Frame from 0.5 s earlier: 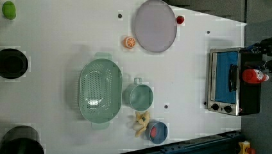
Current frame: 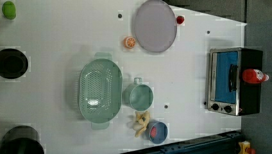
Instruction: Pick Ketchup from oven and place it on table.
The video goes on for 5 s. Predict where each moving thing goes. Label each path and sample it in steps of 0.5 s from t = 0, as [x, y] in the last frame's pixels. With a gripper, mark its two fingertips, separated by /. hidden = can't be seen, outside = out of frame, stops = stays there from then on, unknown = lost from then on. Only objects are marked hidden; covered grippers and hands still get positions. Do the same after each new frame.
red ketchup bottle: [255, 76] [255, 76] [255, 76] [255, 76] [255, 75] [256, 80] [262, 79] [268, 67] [261, 48] [217, 63] [190, 74]
black robot gripper: outside outside outside [262, 73]/[264, 92] [256, 68]/[258, 87] [250, 72]/[252, 88] [250, 74]/[252, 90] outside [252, 47]/[262, 65] [210, 65]/[221, 78] [184, 76]/[193, 87]

